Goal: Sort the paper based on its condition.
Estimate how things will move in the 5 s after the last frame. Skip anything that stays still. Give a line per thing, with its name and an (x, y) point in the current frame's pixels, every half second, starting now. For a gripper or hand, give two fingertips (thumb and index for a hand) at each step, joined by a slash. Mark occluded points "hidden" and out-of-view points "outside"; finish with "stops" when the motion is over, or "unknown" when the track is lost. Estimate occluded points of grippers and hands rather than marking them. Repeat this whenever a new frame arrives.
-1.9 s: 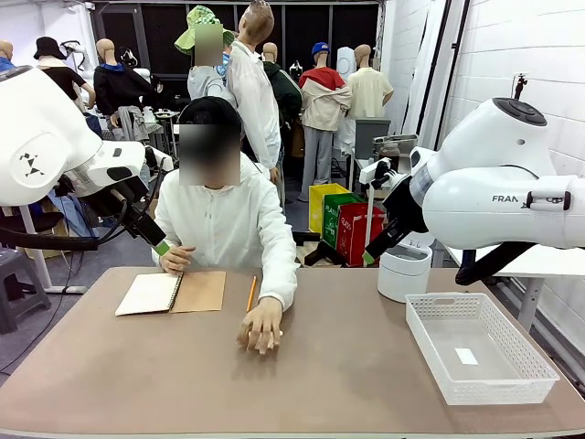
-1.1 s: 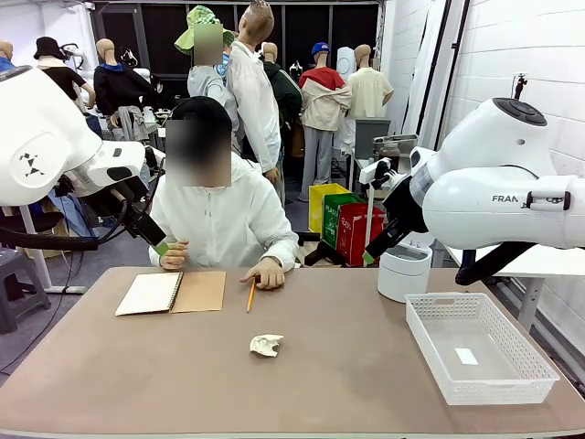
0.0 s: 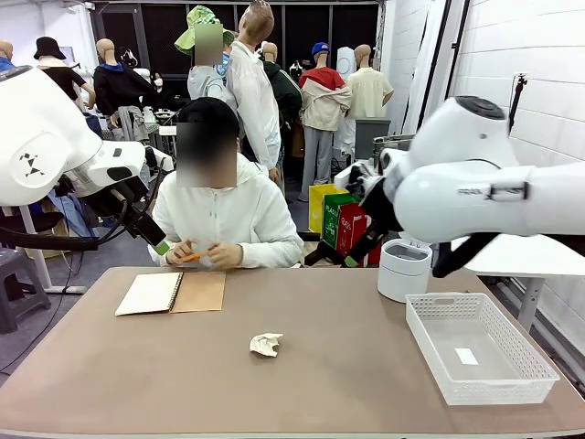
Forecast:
orange pencil: (200, 254) (156, 258) (133, 280) (138, 284) stops
hand on the left: (196, 241)/(192, 255) (159, 257)/(158, 265) (154, 292)/(156, 300) stops
hand on the right: (207, 247)/(204, 255) (183, 264)/(181, 273) (168, 287)/(167, 299) (170, 297)/(164, 310) stops
robot's right gripper: (373, 242)/(350, 263) (323, 251)/(307, 275) (308, 271)/(296, 296) (308, 271)/(296, 296) (299, 285)/(291, 312) (276, 305)/(274, 331) (273, 311)/(274, 336) (271, 318)/(272, 343) (266, 325)/(268, 349) (266, 328)/(269, 351) (266, 333)/(268, 352)

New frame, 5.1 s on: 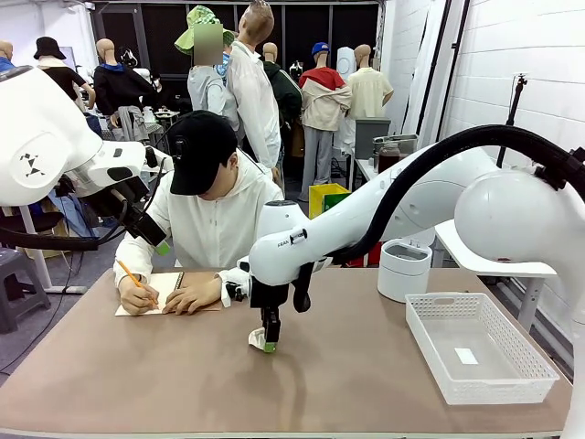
crumpled paper ball: (262, 338) (264, 331) (275, 320) (326, 291) (354, 279) (376, 266) (398, 252) (407, 241) (410, 239) (410, 242) (409, 247)
orange pencil: (138, 284) (135, 284) (133, 284) (132, 283) (132, 283) (129, 281) (127, 280) (129, 282) stops
hand on the right: (169, 298)/(163, 311) (169, 298)/(163, 311) (169, 298)/(163, 311) (169, 298)/(163, 311) (169, 298)/(163, 311) (169, 296)/(163, 309) (169, 295)/(163, 307) (167, 285)/(156, 299) stops
robot's right gripper: (266, 335)/(268, 351) (266, 342)/(267, 346) (271, 330)/(271, 331) (330, 293)/(330, 293) (362, 287)/(362, 287) (363, 285)/(363, 286) (402, 260)/(401, 261) (411, 240)/(410, 241) (414, 240)/(413, 240) (413, 242)/(412, 242) (414, 243)/(412, 245)

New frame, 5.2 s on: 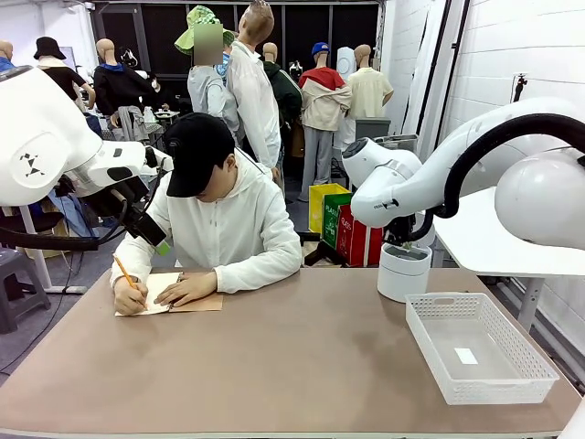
hand on the left: (142, 297)/(144, 305) (138, 296)/(140, 305) (139, 297)/(141, 305) (137, 297)/(139, 305) (136, 297)/(139, 305) (135, 297)/(137, 306) (134, 297)/(136, 306) (132, 298)/(135, 306) stops
robot's right gripper: (414, 242)/(409, 248) (416, 234)/(404, 252) (417, 229)/(402, 253) (414, 230)/(398, 254) (414, 230)/(399, 254) (414, 230)/(399, 254) (400, 226)/(381, 247) (376, 221)/(357, 239) (370, 228)/(353, 246) (367, 225)/(349, 242) (353, 219)/(330, 231)

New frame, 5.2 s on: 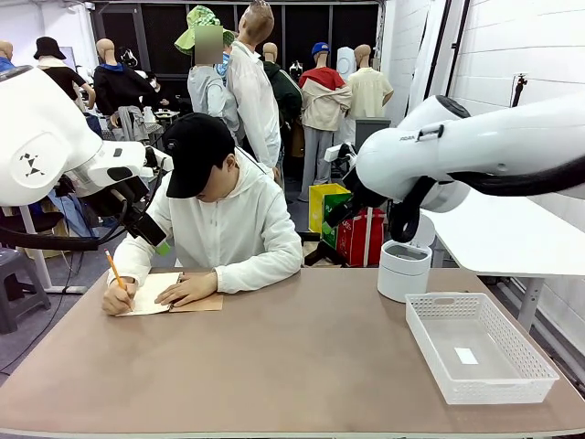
orange pencil: (120, 281) (114, 280) (105, 281) (109, 283) (109, 283) (108, 282) (107, 282) (106, 282) (106, 282) (105, 282) (114, 280)
hand on the left: (128, 298)/(130, 306) (124, 297)/(125, 306) (119, 295)/(118, 305) (123, 297)/(123, 306) (123, 297)/(123, 306) (122, 297)/(122, 306) (121, 297)/(121, 306) (120, 297)/(119, 306) (119, 296)/(118, 306) (118, 296)/(117, 306) (124, 292)/(122, 302)

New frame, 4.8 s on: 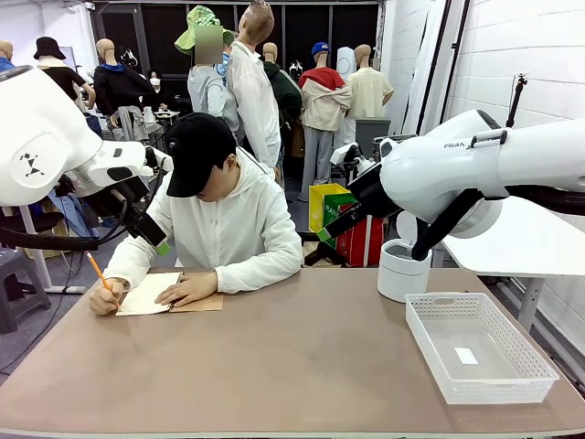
orange pencil: (104, 282) (128, 277) (152, 272) (210, 282) (239, 294) (242, 297) stops
flat white notebook page: (149, 294) (149, 294) (149, 294) (149, 294) (149, 292) (150, 288) (153, 285) (160, 281) (179, 262) (186, 252) (191, 244)
hand on the left: (118, 296)/(117, 306) (132, 286)/(129, 296) (146, 275)/(141, 286) (158, 283)/(151, 291) (165, 292)/(158, 300) (168, 290)/(158, 304) (173, 288)/(156, 303) (182, 281)/(169, 298) (208, 254)/(201, 269) (208, 239)/(202, 252) (201, 229)/(195, 240)
hand on the right: (167, 288)/(154, 302) (172, 278)/(164, 291) (176, 267)/(173, 280) (213, 279)/(216, 285) (233, 290)/(243, 292) (198, 289)/(195, 302) (183, 287)/(172, 307) (185, 289)/(172, 308) (189, 280)/(173, 308) (191, 272)/(177, 297) (192, 264)/(181, 282)

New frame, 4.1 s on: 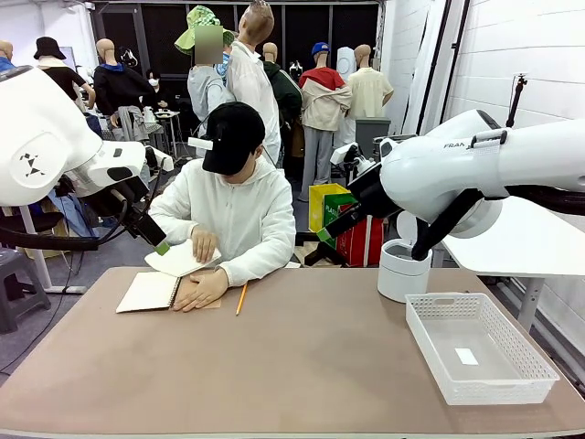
flat white notebook page: (183, 258) (187, 250) (192, 242) (197, 234) (203, 228) (212, 226) (233, 232) (265, 239) (293, 244) (314, 246) (317, 252)
hand on the left: (214, 247)/(208, 262) (207, 237)/(201, 249) (199, 227)/(193, 237) (192, 217)/(186, 225) (174, 218)/(174, 233) (173, 224)/(176, 239) (190, 235)/(193, 244) (199, 243)/(199, 251) (204, 248)/(202, 256) stops
hand on the right: (190, 278)/(174, 308) (191, 270)/(178, 294) (193, 262)/(182, 280) (194, 254)/(186, 265) (215, 250)/(216, 254) (233, 248)/(240, 248) (248, 249)/(255, 250) (267, 247)/(270, 252) (287, 245)/(289, 254) (308, 246)/(311, 254) (311, 252)/(313, 264)
robot's right gripper: (342, 221)/(320, 236) (342, 221)/(320, 236) (342, 221)/(320, 236) (342, 221)/(320, 236) (342, 221)/(320, 236) (342, 221)/(320, 236) (342, 221)/(320, 236) (342, 221)/(320, 236) (342, 221)/(321, 236) (354, 226)/(329, 221) (366, 249)/(341, 236)

